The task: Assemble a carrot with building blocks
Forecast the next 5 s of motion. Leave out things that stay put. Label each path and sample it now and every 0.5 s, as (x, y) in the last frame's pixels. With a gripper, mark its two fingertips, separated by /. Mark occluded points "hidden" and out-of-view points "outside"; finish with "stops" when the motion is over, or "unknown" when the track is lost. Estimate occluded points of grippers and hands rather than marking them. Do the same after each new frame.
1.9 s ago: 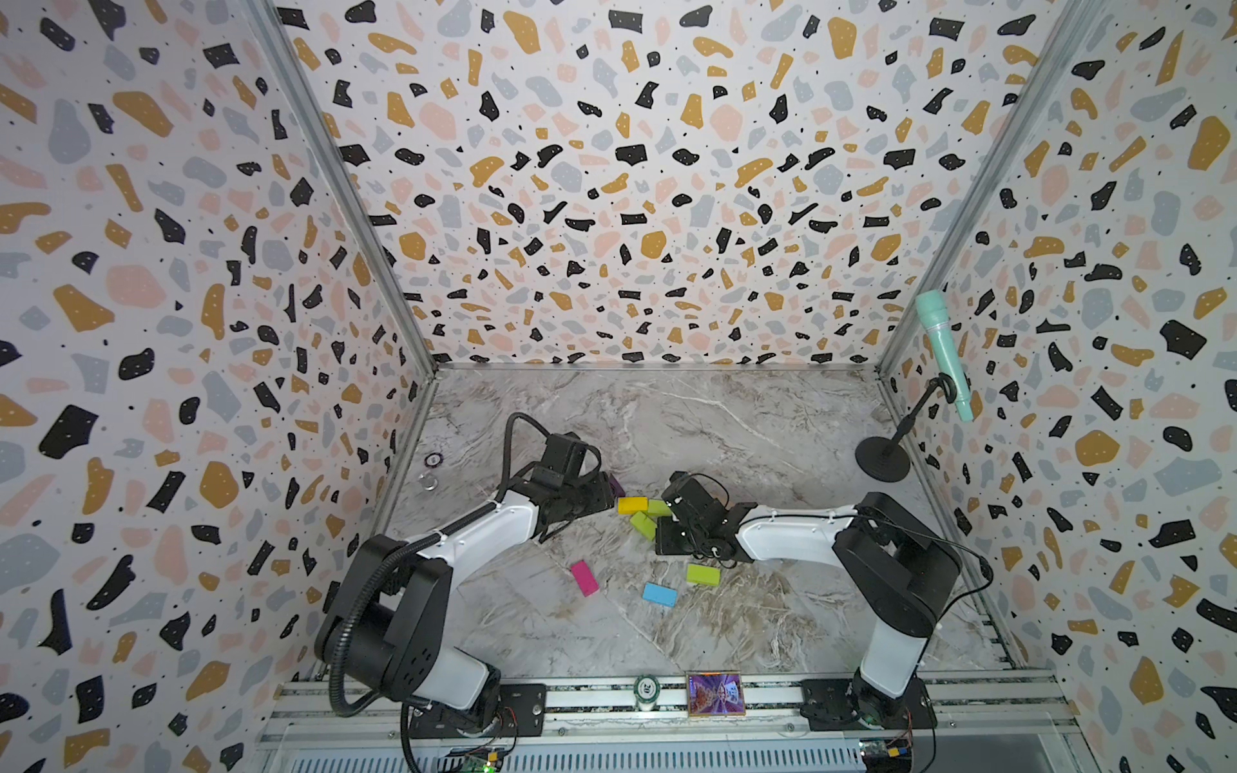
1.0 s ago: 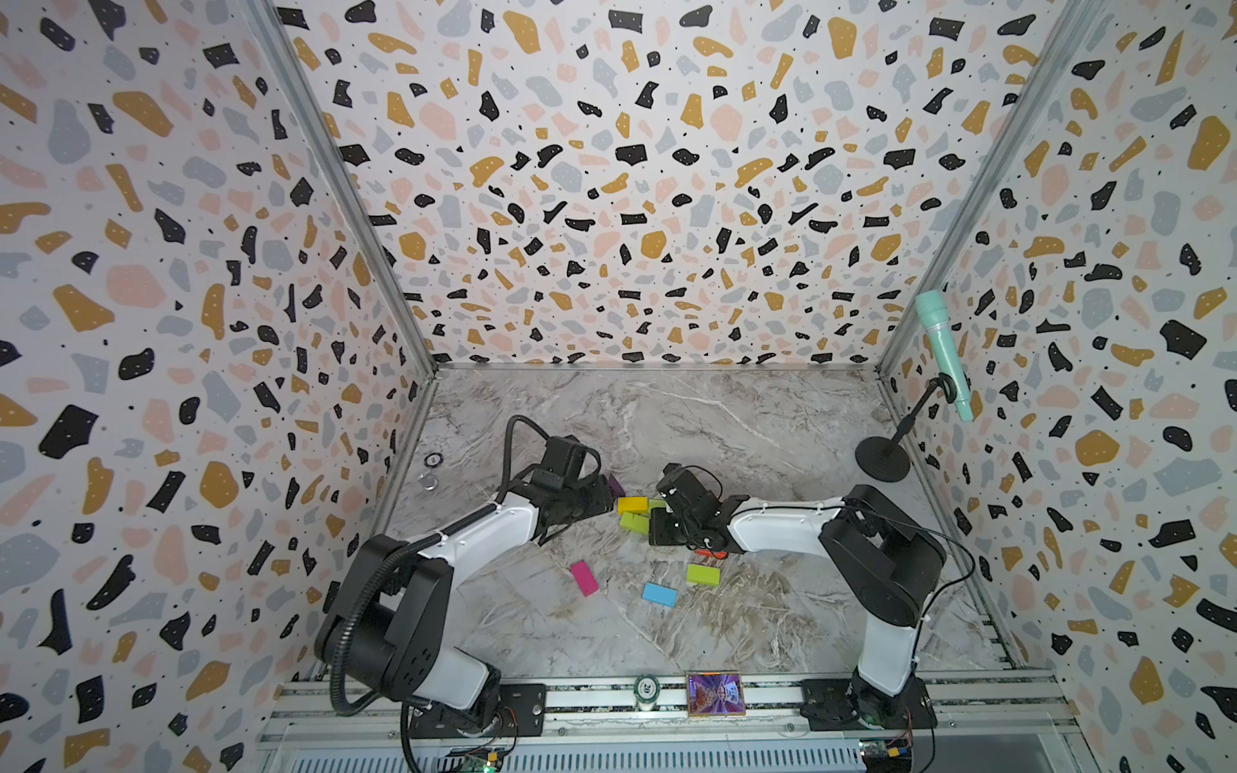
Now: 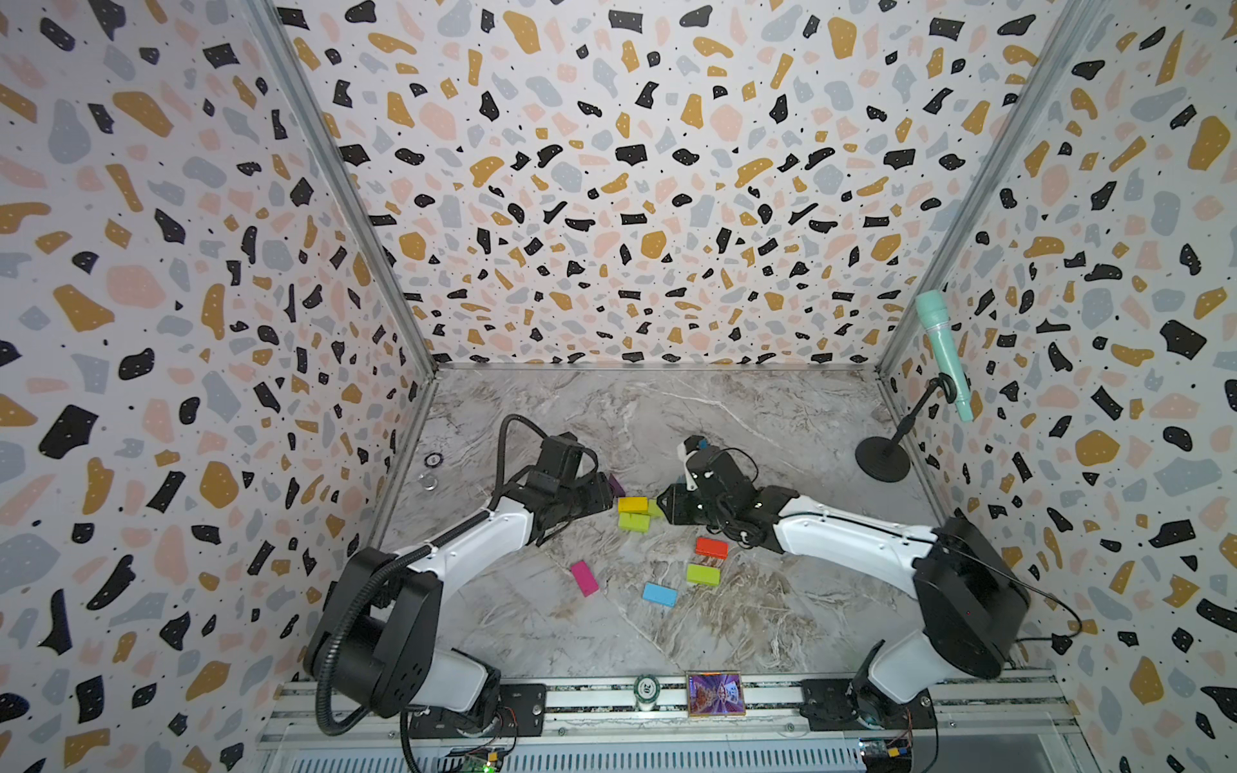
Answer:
robot's left gripper: (591, 499)/(614, 492) (598, 494)/(622, 488) (610, 489)/(632, 483) (613, 489)/(635, 483) (612, 490)/(634, 485) (604, 498)/(627, 493) (601, 503)/(624, 497) (601, 504)/(624, 499) (602, 509)/(617, 506) (610, 533)/(611, 533) (622, 543)/(623, 543)
robot's right gripper: (658, 500)/(670, 501) (709, 508)/(739, 518) (705, 496)/(736, 511) (705, 499)/(733, 511) (704, 501)/(731, 511) (679, 532)/(707, 537) (658, 528)/(686, 533) (647, 522)/(678, 526) (653, 515)/(683, 520) (693, 534)/(693, 534) (678, 528)/(678, 528)

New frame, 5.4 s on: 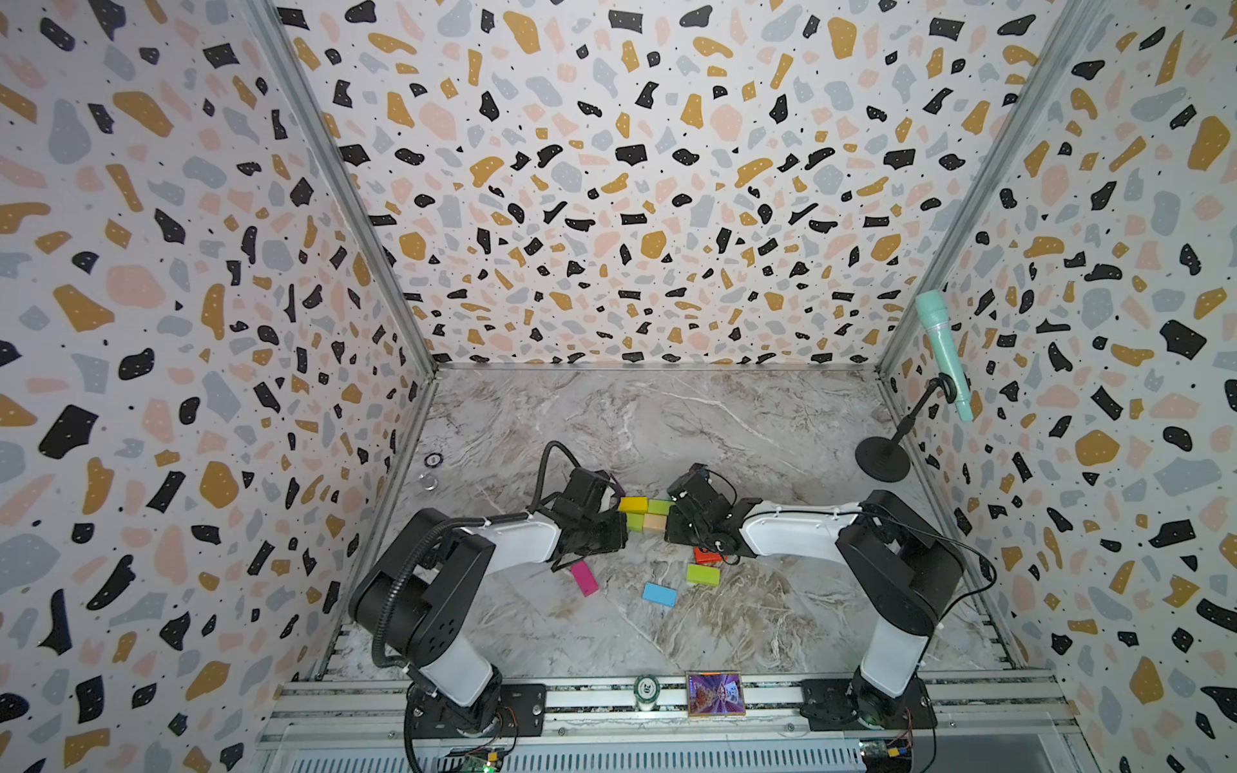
magenta block: (584, 576) (584, 576) (584, 576) (584, 576) (584, 576) (592, 573) (606, 567) (617, 556) (623, 546) (623, 540) hidden
robot's left gripper: (626, 539)/(627, 539) (629, 537)/(630, 537) (632, 534)/(633, 534) (614, 515)/(632, 513) (553, 590)/(573, 583) (568, 585)/(580, 582) (599, 578)/(605, 576) (611, 569)/(614, 568) (624, 559)/(626, 558) (627, 553)/(629, 553) (631, 544)/(631, 544)

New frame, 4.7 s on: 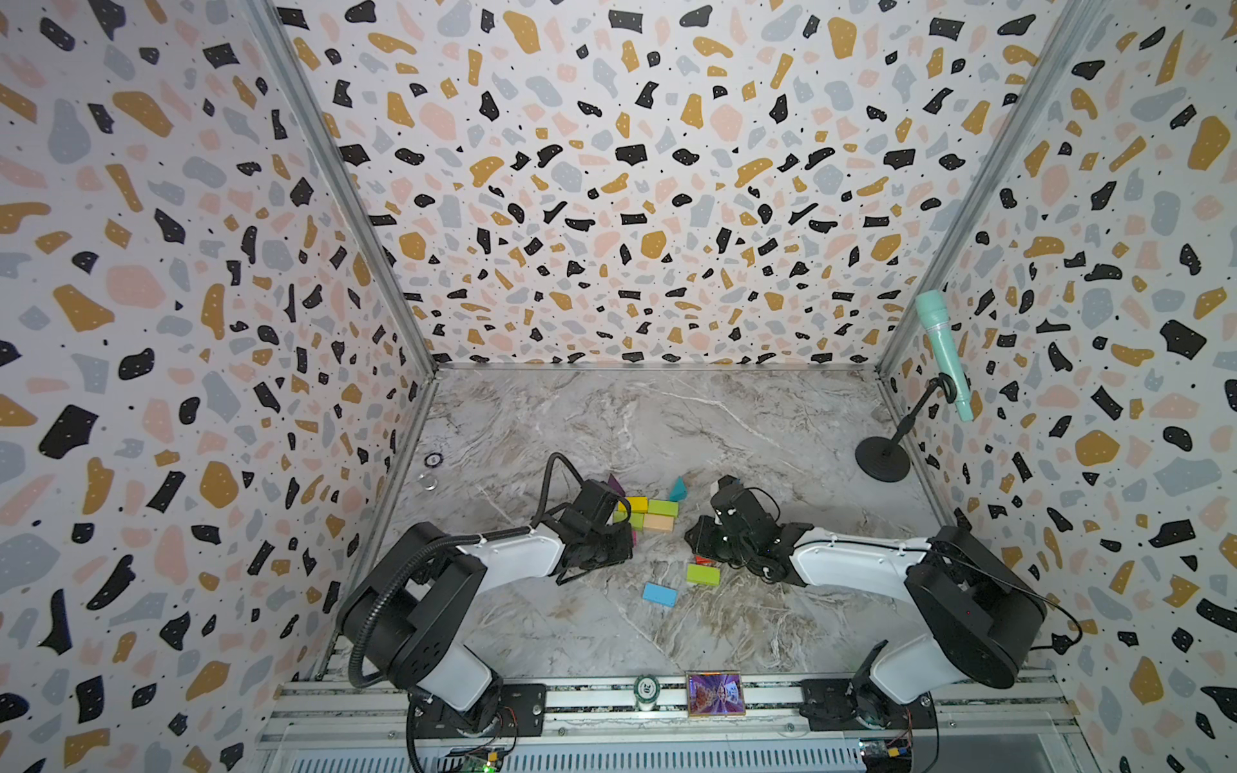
robot's left gripper: (629, 551)/(630, 551) (621, 541)/(623, 541) (587, 552)/(588, 552) (601, 539)/(602, 539) (609, 534)/(610, 534) (606, 535)/(607, 535) (597, 526)/(597, 526) (607, 517)/(608, 516) (613, 517)/(614, 517) (614, 516)/(614, 516) (598, 497)/(603, 496)
robot's right gripper: (686, 536)/(692, 538) (685, 537)/(691, 539) (685, 539)/(691, 541) (686, 539)/(692, 541) (686, 538)/(692, 541) (691, 538)/(697, 540) (684, 527)/(691, 528) (680, 531)/(687, 532) (676, 530)/(683, 531) (677, 529)/(683, 531) (690, 510)/(708, 514)

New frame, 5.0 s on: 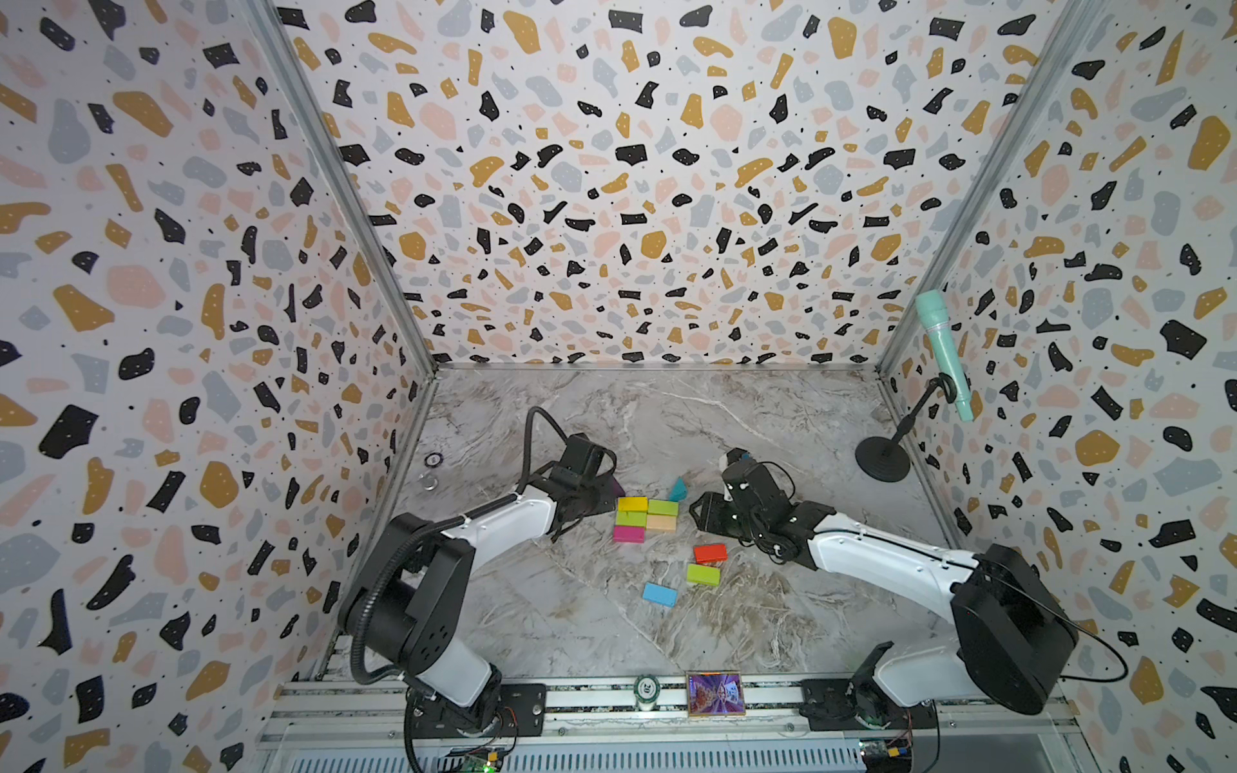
red block: (709, 553) (705, 552) (687, 548) (668, 545) (663, 545) stops
robot's left gripper: (598, 497)/(603, 496) (580, 514)/(592, 511) (583, 517)/(594, 514) (584, 520)/(595, 517) (586, 521)/(597, 517) (586, 522)/(596, 519) (586, 524)/(596, 521) (588, 527)/(597, 524) (592, 531)/(599, 529) (601, 529)/(606, 528) (607, 528)/(612, 527)
robot's right gripper: (690, 510)/(708, 514) (699, 561)/(726, 560) (679, 553)/(704, 550) (657, 551)/(680, 548) (655, 544)/(678, 541) (665, 564)/(669, 563) (661, 556)/(665, 556) (658, 552)/(662, 551) (657, 550)/(661, 550) (663, 548)/(668, 548) (686, 556)/(691, 556)

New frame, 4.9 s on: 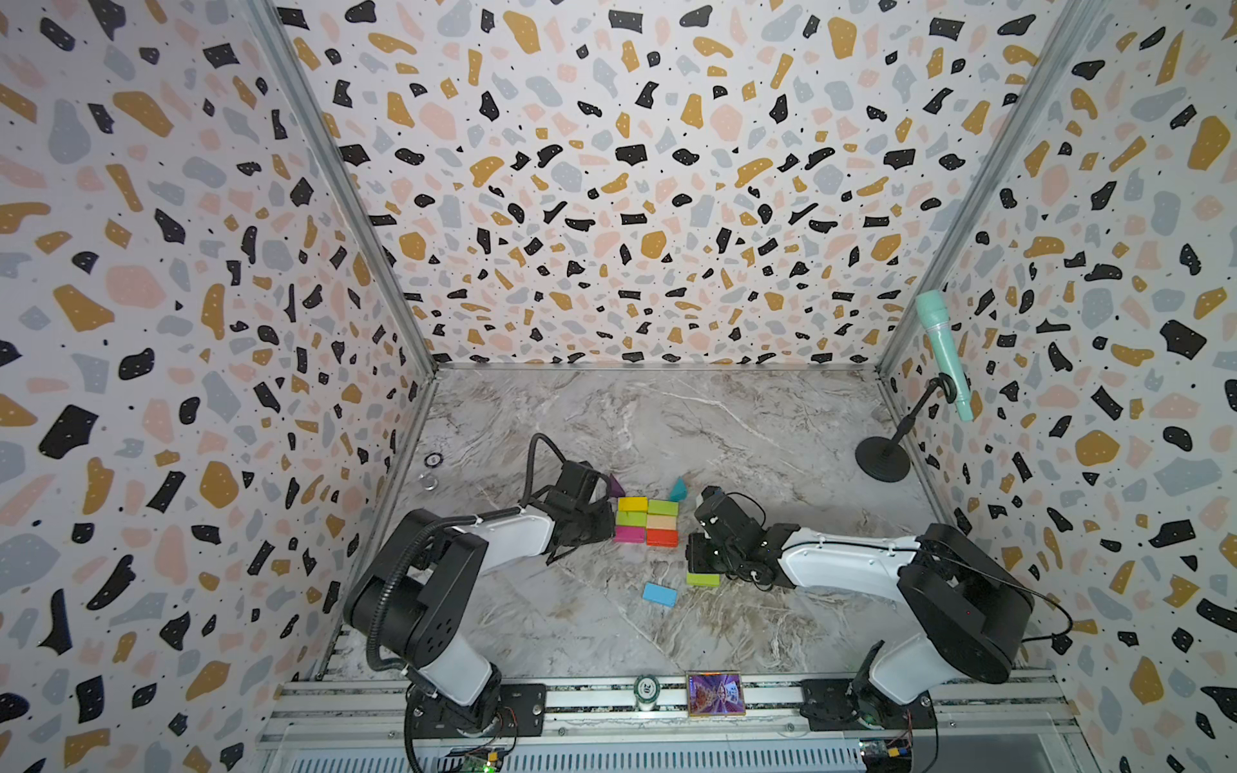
robot's left gripper: (607, 528)/(612, 527) (609, 528)/(613, 527) (606, 527)/(611, 526) (600, 516)/(604, 516) (607, 506)/(610, 505) (610, 502)/(613, 501) (605, 509)/(609, 508) (572, 524)/(593, 518) (570, 530)/(592, 524) stops
robot's right gripper: (686, 555)/(690, 555) (675, 547)/(680, 547) (680, 544)/(684, 545) (688, 528)/(693, 528) (681, 519)/(685, 520) (678, 514)/(683, 514) (686, 519)/(693, 520) (679, 563)/(713, 564) (679, 571)/(716, 573) (685, 576)/(723, 580) (668, 569)/(698, 572)

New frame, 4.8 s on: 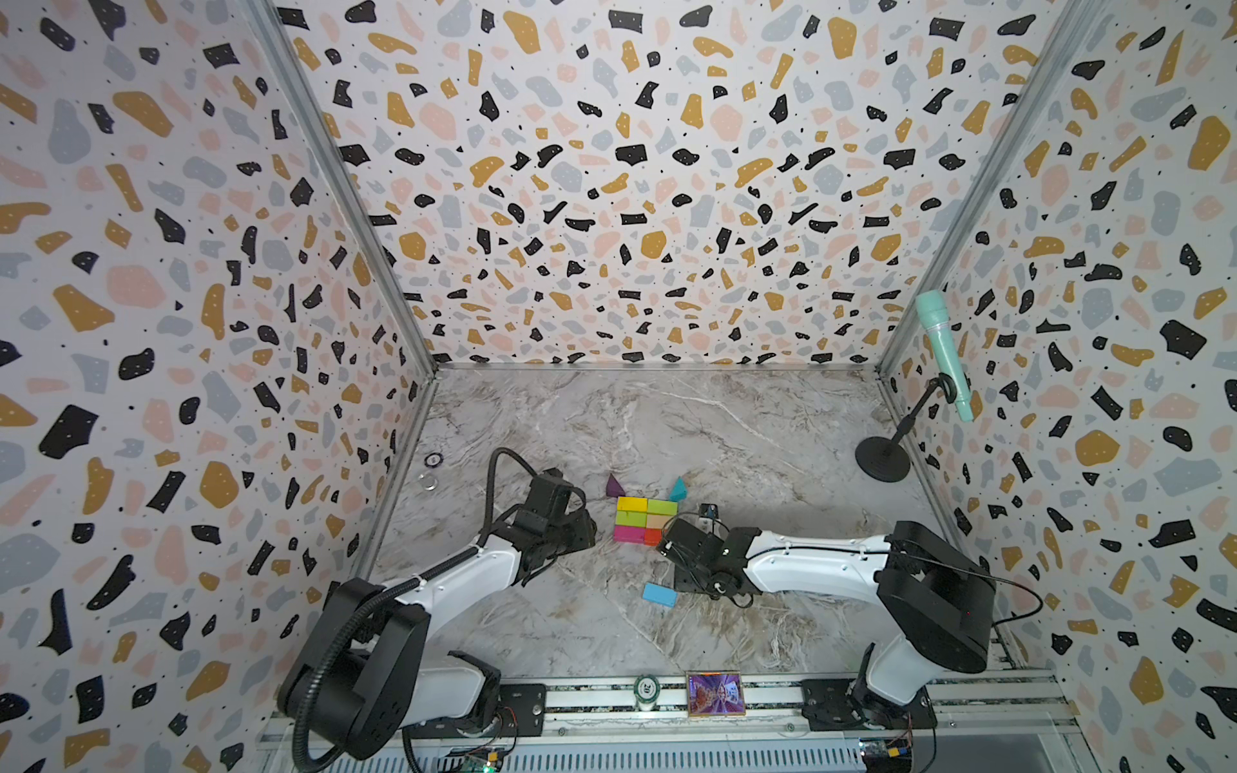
robot's left gripper: (573, 534)/(595, 528) (572, 540)/(594, 534) (574, 537)/(596, 531) (574, 539)/(596, 533) (600, 557)/(611, 557) (626, 574)/(634, 574) (633, 570)/(639, 570) (639, 564)/(644, 564) (627, 548)/(645, 548) (591, 590)/(612, 590) (583, 595)/(604, 594)
robot's right gripper: (681, 574)/(710, 576) (643, 562)/(672, 565) (630, 555)/(658, 561) (624, 553)/(657, 559) (661, 538)/(684, 543) (690, 547)/(700, 548) (692, 546)/(701, 548) (692, 545)/(701, 547) (688, 562)/(704, 563) (648, 633)/(676, 616) (664, 617)/(691, 601)

